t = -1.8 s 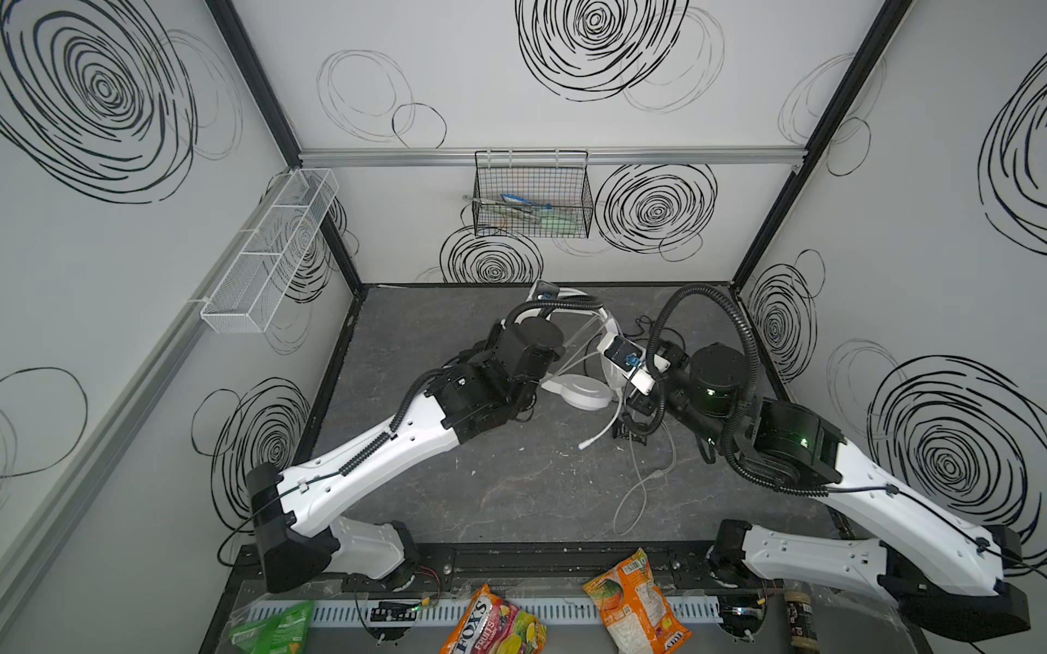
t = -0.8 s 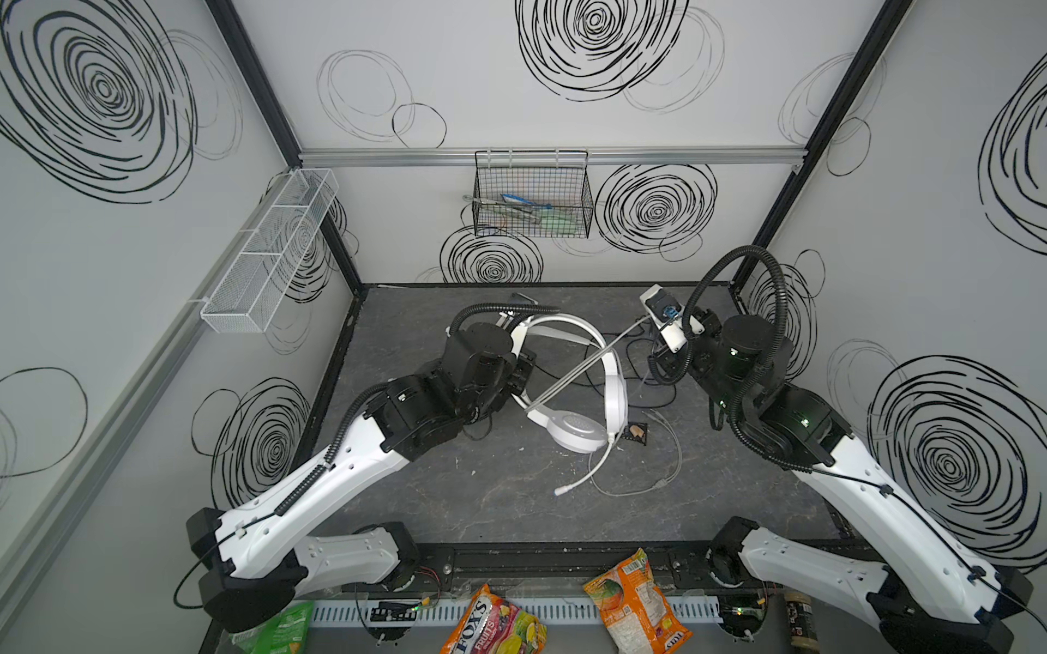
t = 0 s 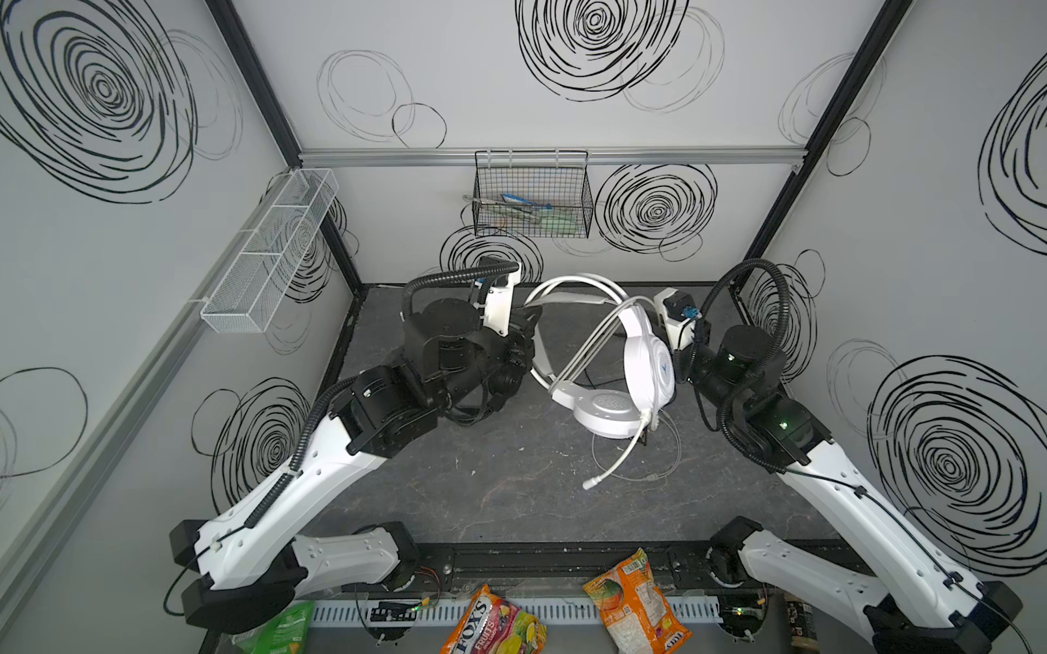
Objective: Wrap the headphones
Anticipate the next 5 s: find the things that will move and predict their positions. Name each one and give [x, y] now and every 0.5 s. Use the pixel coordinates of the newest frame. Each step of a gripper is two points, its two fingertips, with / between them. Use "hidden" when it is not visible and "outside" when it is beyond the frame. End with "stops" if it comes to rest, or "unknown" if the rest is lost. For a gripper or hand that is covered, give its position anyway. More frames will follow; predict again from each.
white headphones with cable: [605, 360] [630, 338] [643, 322] [660, 286] [660, 259] [618, 238] [582, 244] [584, 273] [582, 317] [580, 343] [579, 361]
robot's left gripper: [537, 307]/[540, 308] [559, 289]/[561, 289] [571, 277]/[572, 278] [582, 251]/[584, 251] [584, 236]/[586, 236] [533, 228]/[535, 227] [499, 241]/[501, 240] [506, 257]/[508, 256] [521, 285]/[523, 285] [514, 300]/[516, 301] [520, 315]/[522, 315]
robot's right gripper: [637, 317]/[644, 312] [617, 328]/[621, 325] [609, 335]/[612, 332] [598, 353]/[600, 351] [574, 373]/[574, 372] [552, 402]/[553, 401] [544, 431]/[544, 430] [550, 403]/[551, 402] [576, 356]/[576, 355] [595, 340]/[596, 339] [612, 326]/[614, 324]

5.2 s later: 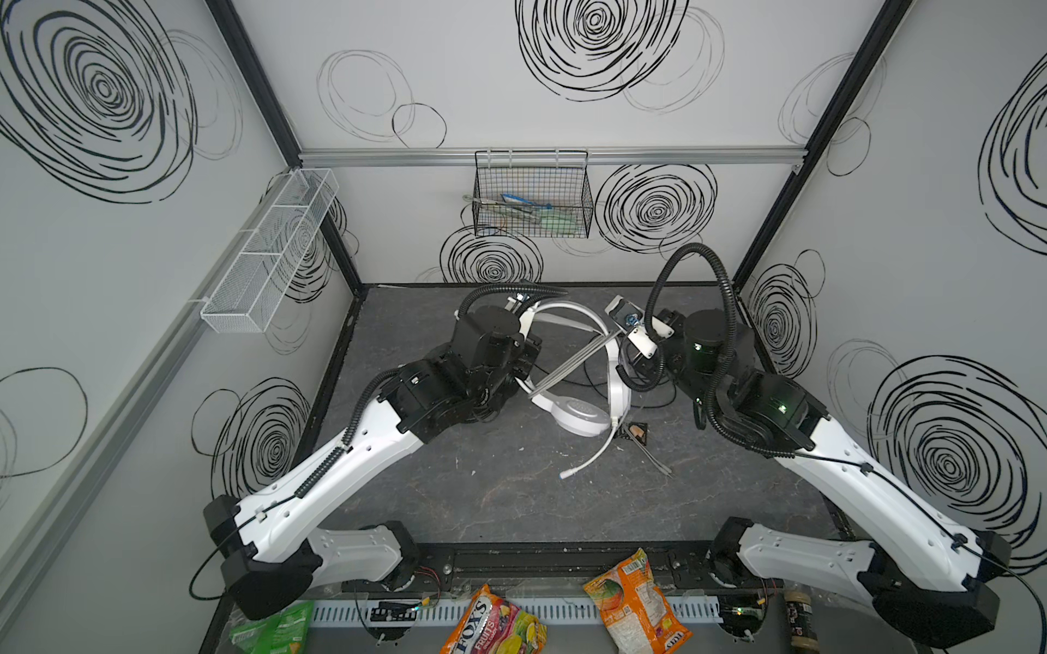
white headphones with cable: [579, 370] [582, 378] [592, 373] [628, 336] [655, 314] [658, 292] [658, 283] [651, 277] [620, 279] [589, 281] [566, 298]
robot's left gripper: [526, 319]/[527, 320] [522, 328]/[524, 329] [528, 321]/[530, 321] [554, 283]/[556, 284] [573, 263]/[574, 263] [569, 251]/[571, 252] [566, 243]/[567, 243] [562, 241]/[564, 241] [524, 229]/[526, 228] [499, 236]/[500, 235] [498, 278]/[500, 278]
robot's right gripper: [625, 316]/[628, 314] [639, 310]/[642, 308] [630, 321]/[634, 318] [608, 329]/[610, 328] [602, 355]/[607, 348] [599, 365]/[607, 355] [595, 379]/[601, 369] [594, 381]/[594, 381] [577, 419]/[578, 419] [561, 434]/[561, 434] [568, 403]/[568, 402]

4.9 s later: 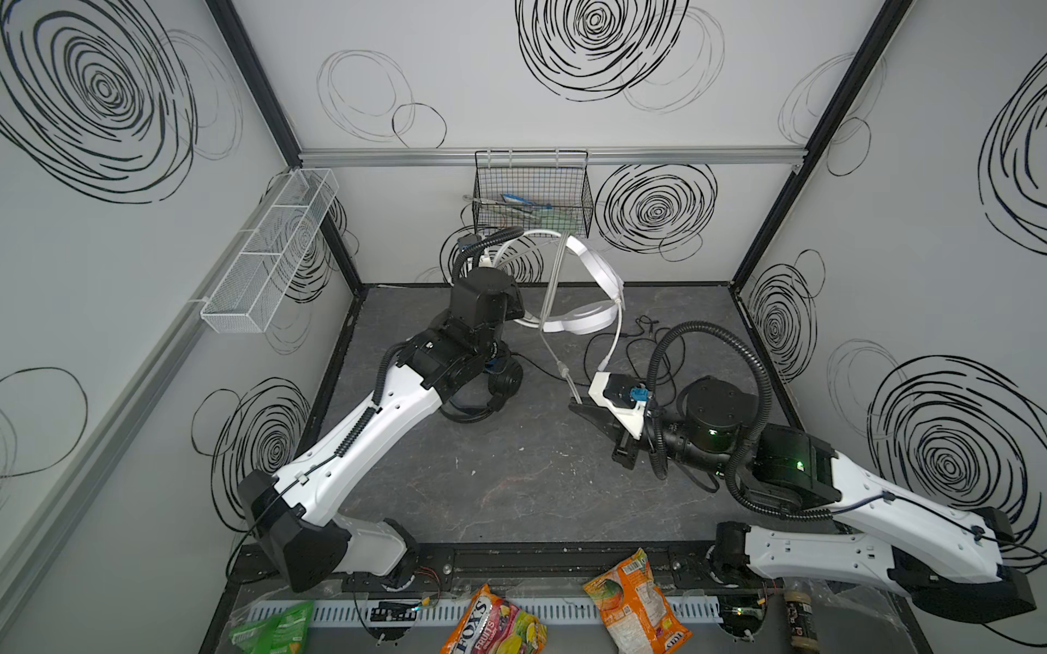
white headphones with cable: [564, 283] [573, 346] [573, 359] [576, 362] [577, 363] [577, 355] [571, 338] [568, 313] [575, 306] [589, 307] [586, 304]
robot's left gripper: [495, 271]/[497, 271] [510, 326]/[512, 327] [507, 332]/[509, 332] [517, 337]/[519, 337] [520, 340]/[522, 340] [521, 340]/[523, 340] [513, 328]/[515, 327] [498, 304]/[499, 304] [506, 298]/[508, 298] [524, 301]/[525, 300] [520, 298]/[522, 297]
robot's right gripper: [569, 407]/[569, 406] [562, 385]/[562, 384] [585, 357]/[585, 357] [596, 343]/[597, 343] [596, 356]/[597, 354] [593, 363]/[605, 344] [615, 345]/[648, 312] [635, 360]/[670, 337] [601, 384]/[622, 351] [589, 364]/[612, 335] [602, 355]/[605, 350]

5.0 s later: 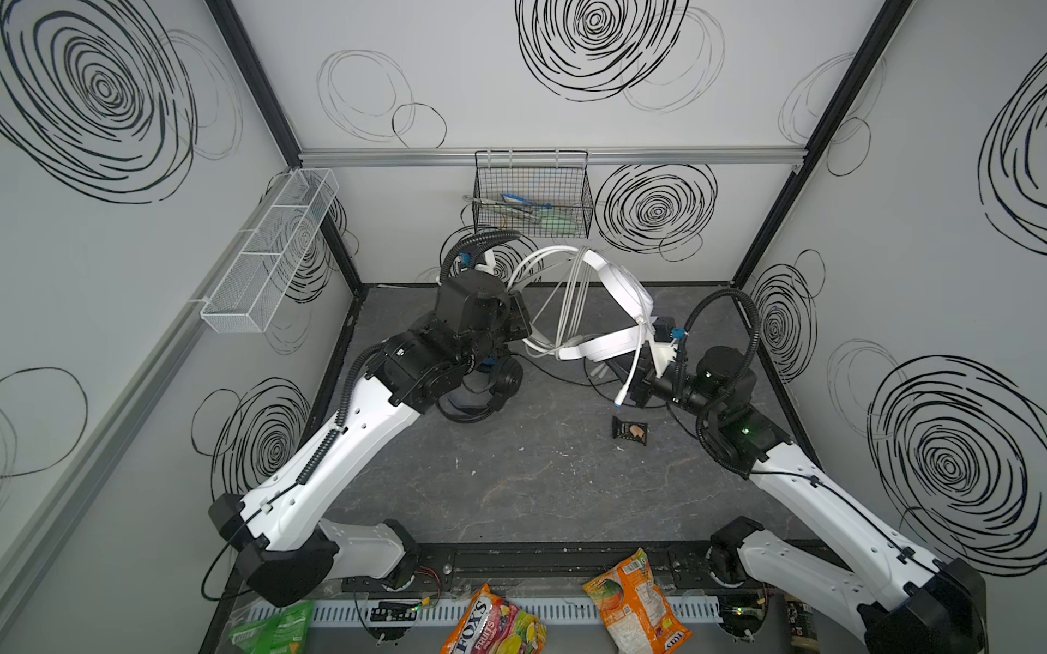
white headphones with cable: [586, 304] [569, 294] [571, 298] [568, 317] [568, 348] [568, 360] [569, 356] [564, 327] [562, 315] [558, 309] [552, 307]
robot's left gripper: [520, 298]/[522, 297] [498, 288]/[500, 287] [499, 288]/[501, 287] [501, 302]/[503, 302] [512, 327]/[514, 327] [513, 344]/[514, 345] [524, 332]/[526, 332] [514, 297]/[516, 297] [517, 305]/[518, 304] [517, 303]/[526, 300] [499, 297]/[527, 288]
robot's right gripper: [602, 355]/[605, 350] [617, 346]/[618, 346] [631, 342]/[631, 342] [645, 322]/[646, 321] [638, 316]/[640, 316] [621, 327]/[625, 325] [612, 311]/[616, 309] [595, 279]/[600, 278] [576, 271]/[585, 271] [579, 272]/[596, 273] [595, 237]/[619, 238]

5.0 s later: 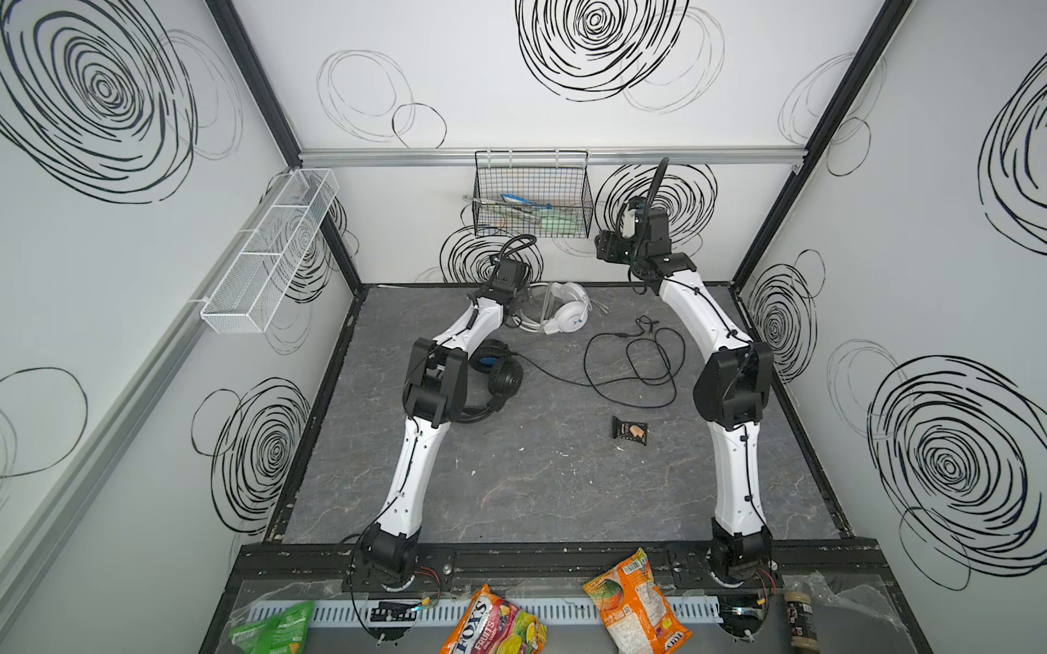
black and blue headphones with cable: [481, 381] [481, 381] [481, 381] [481, 381] [481, 381] [481, 381] [491, 372] [508, 336] [540, 344] [561, 328] [564, 293]
robot's left gripper: [498, 296]/[526, 287] [482, 298]/[518, 288] [465, 366]/[503, 356] [430, 407]/[463, 388] [431, 414]/[460, 392] [442, 414]/[462, 399] [449, 397]/[452, 395] [451, 339]/[452, 338] [478, 339]/[480, 338] [500, 312]/[502, 312] [496, 278]/[499, 278]
robot's right gripper: [596, 236]/[620, 237] [600, 271]/[635, 273] [607, 327]/[644, 318] [610, 365]/[645, 352] [607, 367]/[643, 353] [602, 362]/[637, 347] [604, 362]/[640, 344] [598, 383]/[626, 357] [605, 399]/[630, 367] [602, 401]/[625, 369] [604, 389]/[620, 367]

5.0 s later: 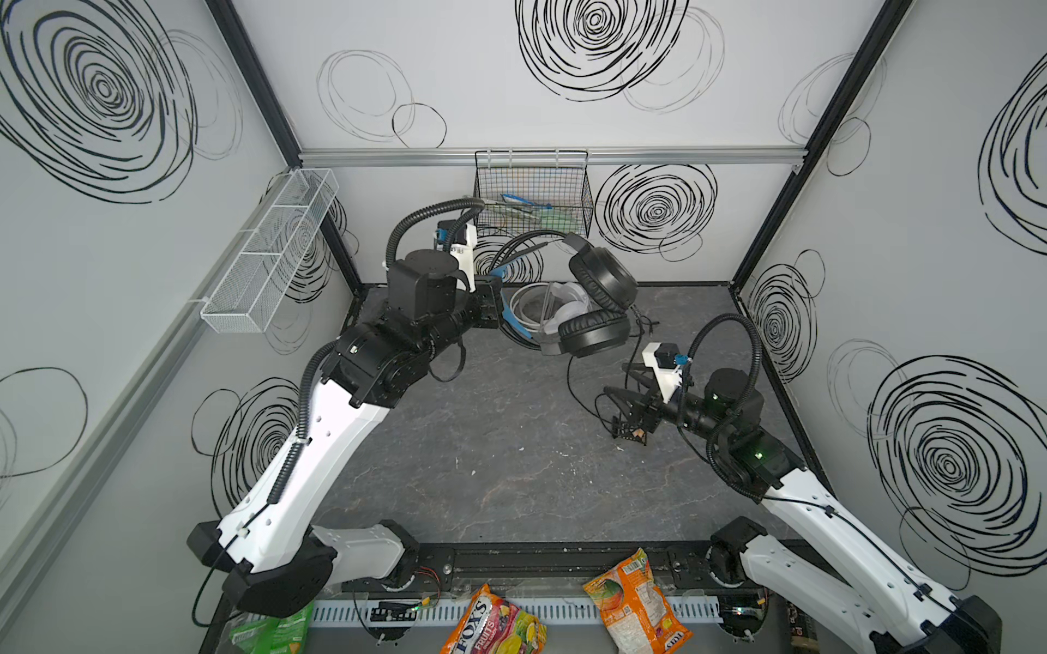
black and blue headphones with cable: [566, 294] [542, 270] [533, 267] [531, 264] [526, 256] [527, 253] [528, 246] [518, 255] [496, 283] [548, 358] [595, 432]
robot's left gripper: [497, 280]/[500, 280] [473, 266]/[476, 266] [466, 264]/[468, 264] [459, 262]/[461, 262] [455, 255]/[458, 254] [458, 252]/[460, 252] [460, 248]/[461, 248] [451, 246]/[453, 245] [432, 285]/[433, 284] [489, 327]/[491, 327] [552, 375]/[554, 376]
robot's right gripper: [604, 389]/[620, 366] [603, 384]/[612, 370] [593, 382]/[605, 365] [591, 385]/[598, 375] [592, 389]/[598, 380] [584, 394]/[599, 371] [569, 393]/[582, 375] [581, 384]/[581, 384] [642, 335]/[643, 335] [615, 312]/[616, 311] [593, 323]/[593, 322]

